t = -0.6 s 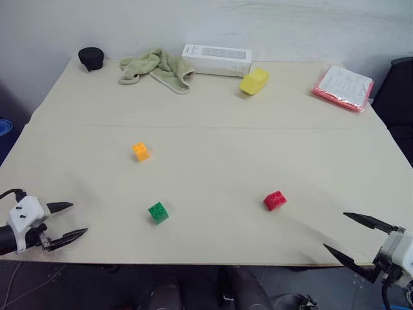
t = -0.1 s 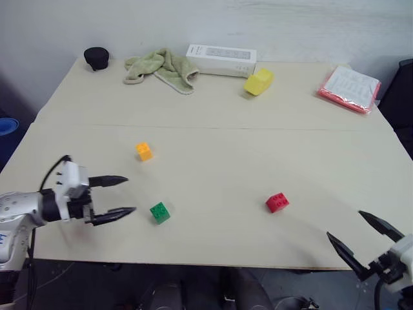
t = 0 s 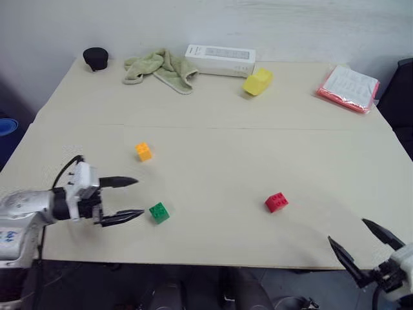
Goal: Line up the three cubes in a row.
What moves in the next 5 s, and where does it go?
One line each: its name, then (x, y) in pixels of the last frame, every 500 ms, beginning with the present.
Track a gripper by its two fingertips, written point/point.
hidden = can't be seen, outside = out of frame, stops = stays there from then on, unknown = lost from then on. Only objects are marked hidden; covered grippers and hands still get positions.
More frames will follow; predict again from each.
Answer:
red toy brick: (276, 202) (274, 202) (272, 201) (264, 204) (259, 206) stops
green toy brick: (158, 213) (158, 213) (158, 213) (158, 213) (158, 213) (158, 213) (158, 213) (163, 210) (188, 201) (214, 208) (214, 209)
left gripper: (139, 181)/(145, 211) (147, 178)/(153, 208) (156, 176)/(162, 206) (158, 178)/(164, 207) (155, 183)/(162, 213) (151, 183)/(161, 210) (156, 194)/(168, 215) (164, 201)/(177, 217) (189, 196)/(196, 209) (214, 202)/(216, 219) (183, 198)/(189, 223)
right gripper: (361, 219)/(328, 236) (326, 210)/(300, 223) (290, 201)/(272, 210) (264, 197)/(256, 211) (252, 196)/(253, 217) (258, 197)/(262, 228) (273, 198)/(273, 235) (285, 200)/(282, 241) (288, 204)/(283, 244) (289, 203)/(283, 242) (288, 200)/(280, 239)

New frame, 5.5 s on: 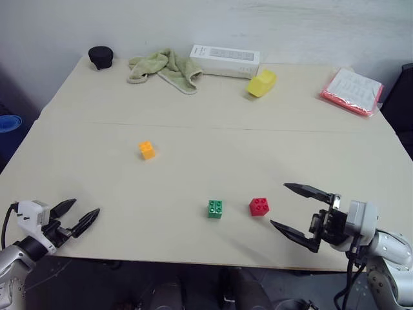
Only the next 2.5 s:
orange toy brick: (143, 151) (143, 151) (145, 152) (156, 174) (171, 205) (174, 205)
left gripper: (76, 199)/(99, 209) (124, 152)/(140, 166) (146, 145)/(156, 157) (159, 168)/(162, 179) (176, 198)/(175, 214) (180, 197)/(178, 214)
right gripper: (283, 184)/(270, 220) (281, 183)/(266, 218) (287, 186)/(269, 220) (293, 186)/(275, 221) (297, 189)/(282, 224) (296, 190)/(280, 225)

